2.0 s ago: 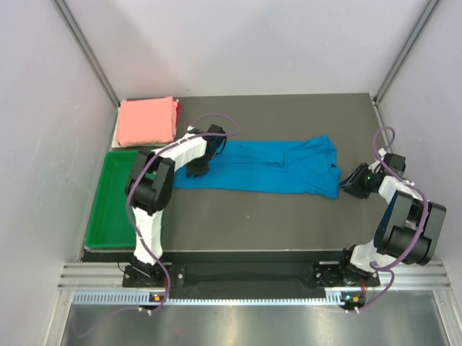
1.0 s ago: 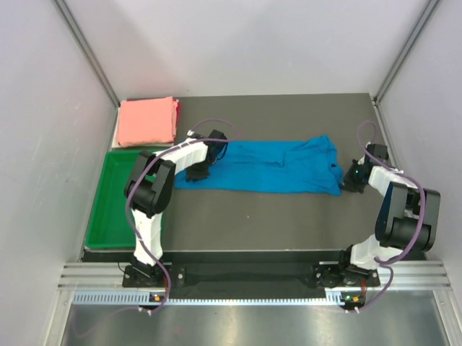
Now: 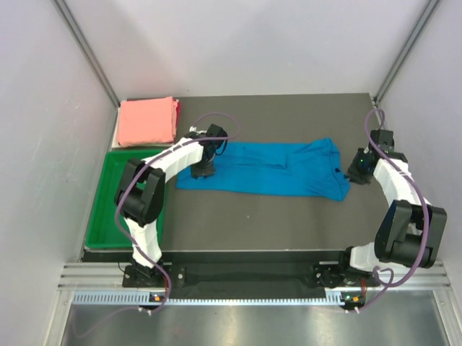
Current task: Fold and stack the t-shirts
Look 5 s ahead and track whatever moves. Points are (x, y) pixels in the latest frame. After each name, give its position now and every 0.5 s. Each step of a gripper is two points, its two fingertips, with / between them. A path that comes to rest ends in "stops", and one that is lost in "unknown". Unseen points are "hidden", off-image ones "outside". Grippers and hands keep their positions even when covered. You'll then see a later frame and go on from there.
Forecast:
blue t-shirt: (266, 169) (266, 169) (267, 169) (267, 169) (270, 165) (279, 152) (282, 151) (282, 151) (277, 156) (273, 160) (272, 161)
robot's left gripper: (197, 178)/(203, 178) (189, 185)/(196, 185) (189, 176)/(197, 175) (192, 182)/(200, 181) (186, 163)/(195, 162) (199, 166)/(207, 165) (217, 186)/(223, 187) (221, 199)/(221, 199) (221, 212)/(221, 212) (217, 216)/(217, 216) (217, 218)/(217, 218)
robot's right gripper: (346, 178)/(350, 180) (340, 199)/(342, 200) (346, 187)/(352, 191) (321, 160)/(330, 170) (322, 153)/(331, 160) (323, 117)/(335, 125) (314, 106)/(326, 114) (324, 104)/(338, 114) (320, 164)/(333, 173) (336, 155)/(344, 162) (344, 144)/(346, 146)

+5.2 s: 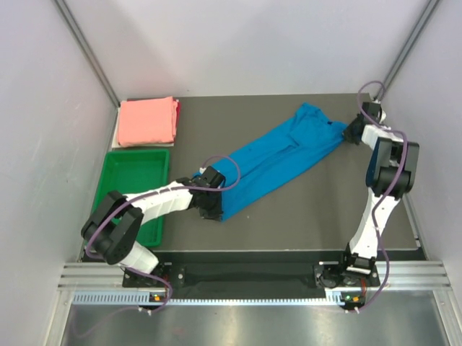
blue t-shirt: (271, 161) (280, 156) (280, 156) (280, 156) (280, 158) (282, 166) (284, 180) (284, 180) (284, 180) (281, 180) (276, 177)
robot's left gripper: (221, 220)/(221, 220) (224, 207)/(237, 206) (207, 177)/(219, 177) (206, 183)/(213, 183) (211, 183)/(211, 183) (217, 204)/(217, 204) (224, 225)/(236, 225) (225, 227)/(234, 227) (233, 232)/(233, 232) (229, 236)/(229, 236) (231, 238)/(231, 238)
robot's right gripper: (344, 137)/(345, 137) (342, 117)/(350, 123) (313, 149)/(322, 158) (265, 195)/(273, 200) (257, 208)/(261, 210) (280, 222)/(280, 222) (303, 242)/(306, 243) (304, 168)/(313, 171) (284, 117)/(292, 119) (280, 117)/(287, 120) (269, 107)/(273, 110)

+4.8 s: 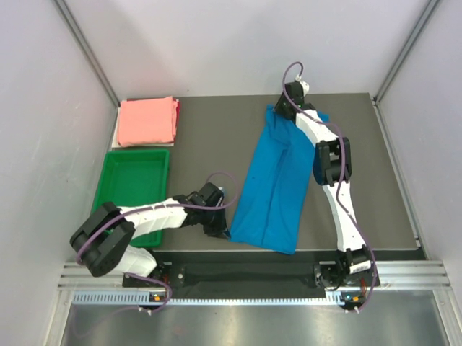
blue t-shirt: (278, 180) (274, 174) (274, 173) (274, 173) (274, 173) (274, 173) (275, 174) (277, 178) (278, 172) (278, 163) (279, 154)
robot's left gripper: (230, 238)/(230, 238) (227, 237)/(231, 236) (220, 219)/(230, 218) (221, 231)/(230, 231) (224, 233)/(230, 233) (222, 231)/(230, 231) (229, 233)/(232, 233) (238, 241)/(238, 241) (242, 238)/(242, 238) (247, 195)/(247, 195) (255, 158)/(255, 158)
robot's right gripper: (273, 110)/(279, 113) (263, 104)/(268, 108) (276, 119)/(287, 125) (289, 235)/(299, 238) (294, 240)/(299, 242) (296, 241)/(296, 241) (297, 241)/(297, 241) (305, 246)/(305, 246) (305, 239)/(305, 239) (303, 204)/(303, 204) (308, 164)/(308, 164)

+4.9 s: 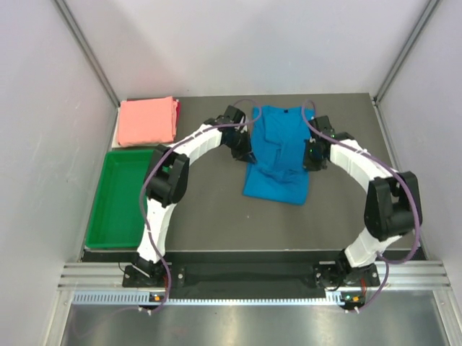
robot's left gripper: (255, 162)/(255, 162) (252, 149)/(252, 149) (255, 142)/(255, 142) (251, 140)/(254, 137) (238, 150)/(246, 146) (244, 173)/(251, 171) (250, 178)/(250, 178) (246, 195)/(252, 194) (250, 163)/(254, 162) (253, 155)/(257, 154) (254, 150)/(258, 149)
robot's right gripper: (307, 170)/(307, 170) (309, 153)/(309, 153) (306, 148)/(306, 148) (307, 147)/(307, 147) (307, 140)/(313, 143) (301, 174)/(309, 177) (305, 189)/(305, 189) (309, 204)/(313, 206) (309, 174)/(311, 174) (303, 162)/(306, 163) (309, 156)/(314, 159)

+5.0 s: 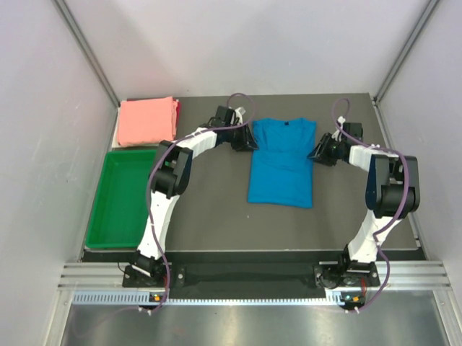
robot's left gripper: (255, 150)/(258, 149) (257, 150)/(257, 150) (256, 149)/(257, 149) (241, 149)/(249, 144) (233, 196)/(243, 192) (241, 203)/(251, 199) (245, 200)/(252, 197) (250, 199)/(255, 197) (250, 200)/(257, 197) (248, 202)/(257, 199) (246, 202)/(254, 200)
robot's right gripper: (309, 157)/(314, 160) (311, 159)/(312, 159) (313, 159)/(313, 159) (317, 160)/(325, 166) (312, 202)/(320, 210) (308, 203)/(315, 209) (313, 206)/(313, 206) stops

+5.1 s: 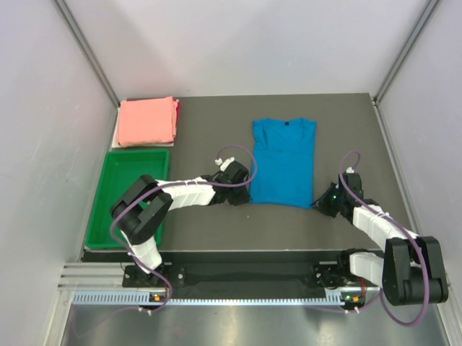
blue t-shirt: (282, 163) (285, 169) (285, 170) (286, 163) (286, 150) (284, 144) (285, 142) (285, 140) stops
robot's left gripper: (249, 202)/(250, 201) (250, 206)/(250, 206) (250, 210)/(250, 210) (256, 178)/(256, 178) (258, 126)/(258, 126) (259, 118)/(259, 118) (262, 113)/(262, 113) (257, 116)/(257, 116) (254, 112)/(256, 111) (238, 121)/(245, 117) (253, 137)/(261, 135)
robot's right gripper: (313, 205)/(313, 205) (317, 210)/(317, 210) (320, 215)/(320, 215) (324, 188)/(324, 188) (321, 134)/(321, 134) (314, 125)/(314, 125) (314, 118)/(314, 118) (315, 113)/(315, 113) (311, 113)/(315, 116) (311, 121)/(322, 127) (306, 135)/(316, 140)

